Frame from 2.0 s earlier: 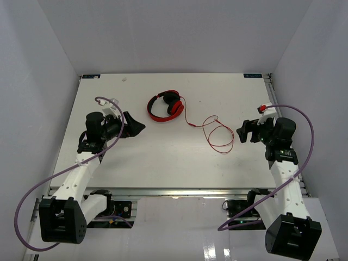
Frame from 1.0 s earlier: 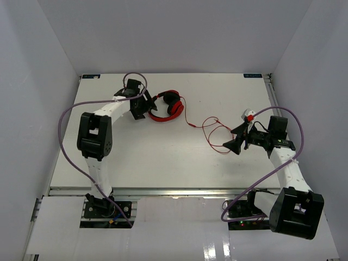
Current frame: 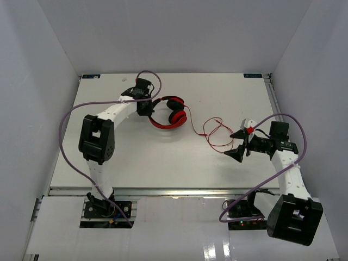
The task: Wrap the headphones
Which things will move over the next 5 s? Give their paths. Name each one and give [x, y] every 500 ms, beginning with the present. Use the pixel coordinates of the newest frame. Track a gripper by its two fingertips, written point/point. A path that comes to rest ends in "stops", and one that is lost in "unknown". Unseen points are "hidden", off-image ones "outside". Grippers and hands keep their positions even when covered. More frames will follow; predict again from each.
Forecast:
red and black headphones: [168, 113] [171, 107] [173, 100] [172, 92] [169, 94] [163, 91] [159, 76] [177, 68] [201, 98] [198, 124] [198, 138]
thin red headphone cable: [212, 131] [212, 131] [212, 130] [211, 126] [210, 127] [207, 125] [198, 118] [205, 116] [218, 128] [214, 135] [211, 136]
robot's left gripper: [150, 114]/[151, 114] [155, 101]/[155, 101] [155, 103]/[156, 103] [155, 93]/[155, 93] [151, 97]/[152, 97] [147, 100]/[147, 100] [145, 89]/[145, 89] [158, 72]/[158, 72] [183, 101]/[184, 101] [179, 124]/[179, 124] [185, 127]/[185, 128]
robot's right gripper: [224, 151]/[229, 136] [205, 140]/[209, 123] [193, 151]/[192, 131] [196, 158]/[193, 138] [199, 145]/[201, 124] [192, 138]/[197, 124] [189, 143]/[189, 142] [194, 131]/[194, 131] [213, 113]/[213, 113] [225, 111]/[226, 111] [218, 115]/[218, 115]

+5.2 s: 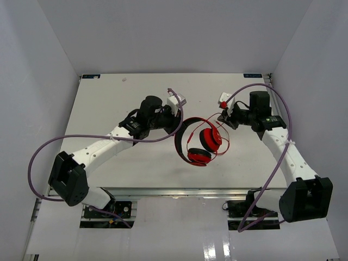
red and black headphones: [198, 141] [204, 133] [205, 127] [208, 115] [211, 95] [188, 68] [161, 53] [177, 113] [189, 138] [198, 131] [200, 98]
thin red headphone cable: [210, 136] [211, 133] [215, 136] [216, 127] [215, 114] [196, 109] [177, 108] [196, 124] [205, 136] [205, 131] [203, 103]
robot's left gripper: [186, 127]/[186, 127] [191, 119]/[191, 119] [192, 112]/[192, 112] [193, 102]/[193, 102] [197, 87]/[197, 87] [174, 55]/[174, 54] [137, 58]/[138, 58] [155, 111]/[155, 112] [177, 130]/[177, 130] [184, 117]/[184, 117] [189, 89]/[189, 89]
robot's right gripper: [217, 119]/[217, 119] [205, 130]/[205, 129] [205, 135]/[205, 135] [203, 137]/[203, 134] [197, 135]/[196, 126] [190, 160]/[188, 153] [189, 150]/[189, 150] [202, 105]/[203, 105] [208, 105]/[208, 105] [200, 128]/[201, 124] [191, 135]/[191, 129]

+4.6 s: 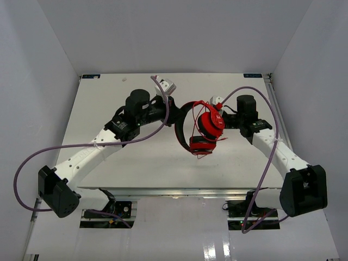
red and black headphones: [200, 128] [200, 94] [198, 72] [197, 66] [195, 64] [189, 64] [185, 85] [192, 126] [194, 144] [189, 145] [183, 138]
thin red headphone cable: [205, 129] [203, 99] [196, 80] [192, 77] [191, 76] [189, 77] [188, 93] [194, 127] [200, 143] [197, 143] [191, 136]
robot's left gripper: [186, 113]/[186, 114] [187, 85]/[187, 85] [177, 65]/[178, 65] [175, 65]/[176, 65] [176, 65]/[176, 65] [160, 64]/[160, 64] [164, 88]/[164, 88] [176, 120]/[177, 120] [182, 134]/[182, 134] [179, 135]/[179, 135] [166, 137]/[167, 137]
robot's right gripper: [198, 130]/[199, 125] [191, 138]/[190, 131] [184, 136]/[183, 131] [190, 134]/[195, 121] [177, 121]/[183, 109] [178, 130]/[178, 130] [196, 118]/[196, 118] [208, 109]/[208, 109] [207, 122]/[208, 121] [196, 137]/[196, 136] [193, 140]/[194, 138]

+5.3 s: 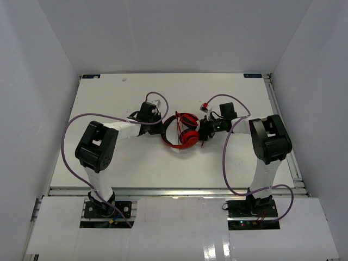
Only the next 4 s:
red and black headphones: [181, 130] [184, 131] [183, 145] [185, 136] [186, 122] [183, 115] [181, 107] [180, 110] [180, 110]
thin red headphone cable: [187, 129] [190, 129] [188, 136] [189, 132] [189, 122] [183, 114] [177, 105] stops
robot's left gripper: [165, 132]/[165, 132] [172, 132]/[172, 132] [171, 144]/[171, 144] [173, 133]/[173, 133] [174, 123]/[174, 123] [169, 125]/[169, 125] [165, 119]/[165, 119] [156, 116]/[170, 114] [144, 117]/[160, 120]
robot's right gripper: [193, 139]/[195, 136] [198, 135]/[199, 135] [198, 120]/[198, 120] [198, 131]/[198, 131] [189, 138]/[189, 138] [188, 139]/[189, 140] [196, 139]/[199, 138] [204, 139]/[211, 131] [214, 132]/[226, 122]

